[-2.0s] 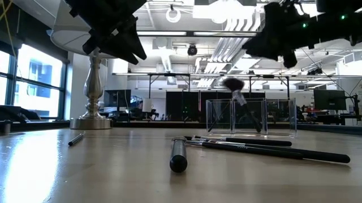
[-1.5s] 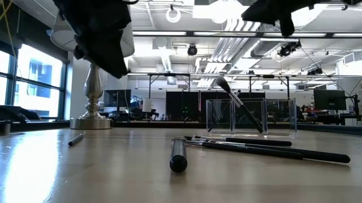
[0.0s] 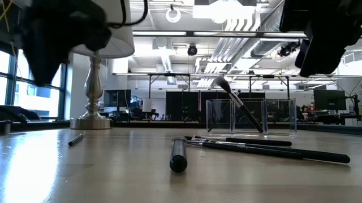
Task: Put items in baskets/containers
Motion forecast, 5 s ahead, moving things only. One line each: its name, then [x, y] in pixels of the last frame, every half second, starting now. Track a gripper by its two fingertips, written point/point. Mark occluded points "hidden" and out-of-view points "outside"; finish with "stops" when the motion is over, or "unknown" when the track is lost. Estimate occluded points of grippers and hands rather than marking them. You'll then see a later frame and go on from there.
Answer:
robot's left gripper: [29, 86]/[37, 84] outside outside outside outside outside outside outside outside outside [101, 166]/[101, 166]
robot's right gripper: [302, 73]/[302, 73] [295, 70]/[295, 70] [265, 47]/[265, 47] [261, 48]/[261, 48] [260, 47]/[260, 47] [265, 45]/[265, 45] [266, 44]/[266, 45] [266, 45]/[266, 45] [267, 44]/[267, 44] [267, 44]/[267, 44] [281, 42]/[281, 42]

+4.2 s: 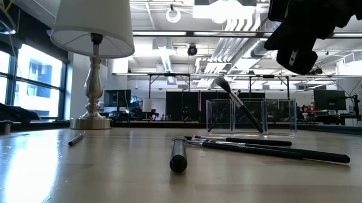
thin black makeup brush: hidden hidden hidden [127, 126] [149, 92] [178, 57] [195, 48] [202, 58] [208, 66] [212, 72] [217, 78]
robot's left gripper: outside outside [133, 155]/[133, 155] [152, 120]/[152, 120] [156, 82]/[156, 82] [188, 37]/[188, 37] [202, 36]/[202, 36] [203, 50]/[203, 50] [212, 53]/[212, 53] [213, 52]/[213, 52] [223, 61]/[223, 61]
robot's right gripper: [267, 44]/[267, 44] [269, 43]/[269, 44] [293, 51]/[293, 52] [322, 89]/[322, 89] [310, 81]/[310, 81] [340, 85]/[340, 86] [358, 85]/[358, 85] [336, 90]/[336, 90] [307, 91]/[307, 91] [294, 88]/[294, 88] [294, 87]/[294, 88]

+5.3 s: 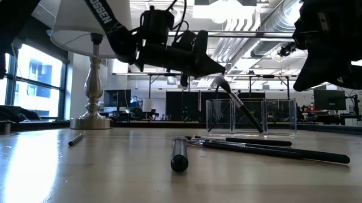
thin black makeup brush: [220, 82] [218, 98] [221, 104] [225, 109] stops
robot's left gripper: [224, 70]/[224, 70] [224, 82]/[224, 82] [223, 85]/[225, 83] [223, 64]/[226, 60] [213, 37]/[217, 33] [180, 36]/[187, 29] [122, 78]/[128, 74] [112, 94]/[113, 91] [109, 94]/[109, 91] [119, 91]/[120, 87] [149, 80]/[148, 75]
robot's right gripper: [296, 88]/[296, 89] [297, 89]/[297, 89] [297, 89]/[297, 89] [297, 89]/[297, 89] [301, 90]/[301, 90] [292, 83]/[292, 83] [280, 61]/[280, 61] [260, 89]/[260, 89] [253, 115]/[255, 115] [275, 149]/[275, 148] [282, 153]/[282, 153]

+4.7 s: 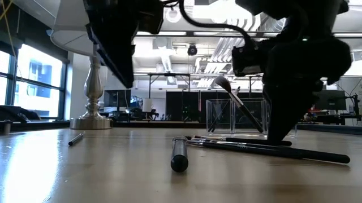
medium black brush with silver ferrule: [239, 140] [243, 141] [254, 142] [255, 142] [255, 142] [256, 143] [264, 143] stops
robot's left gripper: [132, 87]/[133, 82] [151, 80]/[150, 75] [153, 79]/[153, 75] [163, 74]/[164, 69] [163, 74]/[164, 69] [163, 74]/[163, 70] [175, 75]/[173, 71] [196, 118]/[194, 119] [212, 130]/[212, 132] [214, 146]/[212, 149] [203, 154]/[203, 155]
robot's right gripper: [282, 156]/[281, 155] [283, 148]/[283, 148] [284, 131]/[284, 131] [286, 131]/[286, 131] [265, 120]/[265, 120] [264, 158]/[264, 154] [284, 156]/[284, 156] [288, 159]/[288, 159] [285, 158]/[284, 158] [278, 157]/[278, 157] [273, 156]/[273, 155]

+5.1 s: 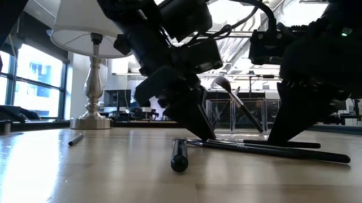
medium black brush with silver ferrule: [264, 142] [238, 136] [249, 107] [249, 103] [248, 99] [256, 96] [273, 91] [290, 86] [295, 81] [284, 77] [273, 72]
robot's left gripper: [202, 155]/[202, 155] [197, 135]/[197, 135] [207, 106]/[207, 106] [207, 99]/[207, 99] [207, 95]/[207, 95] [212, 95]/[213, 93] [206, 100]/[213, 86] [184, 65]/[187, 57] [165, 80]/[169, 74] [181, 77]/[188, 71] [184, 76]/[193, 70]
robot's right gripper: [272, 151]/[272, 149] [271, 119]/[269, 116] [265, 108]/[257, 102] [263, 112]/[255, 107] [263, 118]/[256, 113] [267, 119]/[266, 119] [288, 127]/[287, 127] [333, 115]/[334, 116] [291, 82]/[291, 83] [267, 57]/[267, 58] [262, 79]/[261, 79]

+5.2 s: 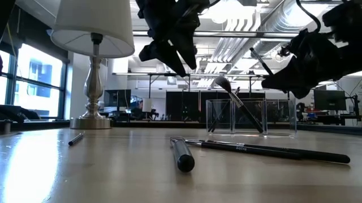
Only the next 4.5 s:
medium black brush with silver ferrule: [269, 70] hidden hidden [255, 28] hidden hidden hidden hidden hidden hidden
robot's left gripper: [185, 76]/[194, 69] [185, 76]/[195, 69] [193, 61]/[202, 54] [183, 28]/[190, 17] outside outside outside outside outside outside
robot's right gripper: [262, 83]/[261, 84] [262, 87]/[262, 88] [255, 52]/[255, 53] [251, 35]/[251, 35] outside outside outside outside stops

